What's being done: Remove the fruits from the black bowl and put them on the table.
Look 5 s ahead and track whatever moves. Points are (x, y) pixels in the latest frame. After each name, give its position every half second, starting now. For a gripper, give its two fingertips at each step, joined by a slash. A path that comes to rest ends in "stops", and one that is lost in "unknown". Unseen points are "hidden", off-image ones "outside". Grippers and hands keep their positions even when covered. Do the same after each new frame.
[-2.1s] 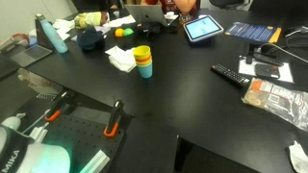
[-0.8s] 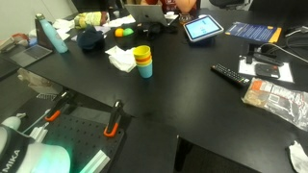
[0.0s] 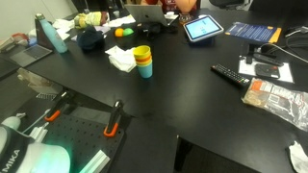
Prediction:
green fruit: (128, 33) (128, 33) (128, 33) (128, 33) (128, 33) (127, 33) (126, 33) (130, 26) (134, 20) (139, 30) (145, 40)
gripper: (130, 1)/(115, 5) (135, 13)/(121, 17) (136, 23)/(123, 26) (133, 24)/(120, 27) (134, 24)/(121, 27) (132, 32)/(119, 35) (132, 34)/(121, 38) (132, 30)/(122, 35) (140, 19)/(129, 23) (149, 34)/(138, 38) (151, 36)/(137, 39)

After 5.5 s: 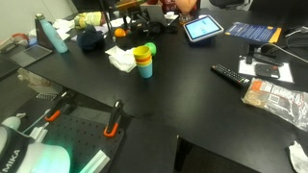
green fruit: (150, 49) (148, 42) (149, 41) (151, 42) (151, 42) (153, 42) stops
orange fruit: (120, 33) (120, 33) (120, 33) (120, 37) (127, 38) (132, 38) (133, 38) (128, 42) (114, 50) (107, 55) (107, 55)
black bowl: (123, 34) (123, 34) (123, 34) (123, 36) (128, 37) (133, 37) (134, 37) (129, 41) (118, 49) (111, 53) (111, 53)
crumpled white paper towel: (122, 59) (122, 59) (122, 59) (122, 59) (122, 59) (122, 60) (122, 60) (120, 62) (114, 70) (109, 76) (109, 76)
gripper: (147, 28)/(133, 32) (140, 28)/(127, 30) (137, 36)/(128, 36) (135, 39)/(132, 39) (140, 39)/(138, 39) (146, 39)/(144, 39) (146, 40)/(144, 40) (143, 42)/(141, 42) (130, 51)/(128, 51) (127, 58)/(121, 57) (131, 46)/(117, 46)

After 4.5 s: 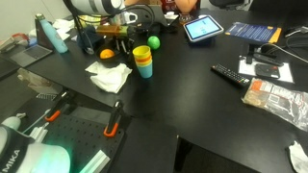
orange fruit: (107, 55) (107, 55) (107, 55) (107, 55) (108, 55) (110, 48) (118, 47) (131, 49) (143, 50) (147, 50) (147, 50)
gripper: (127, 57)/(122, 57) (131, 48)/(117, 48) (118, 36)/(101, 36) (112, 45)/(95, 45) (116, 55)/(100, 56) (115, 52)/(102, 53) (131, 31)/(118, 34) (148, 39)/(136, 42) (150, 50)/(138, 52) (145, 33)/(132, 37) (119, 37)/(104, 39)

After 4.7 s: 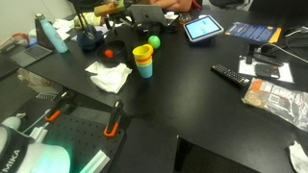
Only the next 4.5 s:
red strawberry: (109, 54) (109, 54) (109, 54) (109, 54) (109, 54) (117, 44) (125, 34) (132, 34) (139, 41) (145, 46)
gripper: (132, 31)/(118, 35) (117, 42)/(101, 45) (119, 49)/(103, 52) (116, 51)/(101, 54) (115, 53)/(104, 55) (114, 52)/(106, 54) (124, 35)/(116, 36) (145, 36)/(138, 38) (151, 51)/(144, 52) (153, 50)/(142, 51)

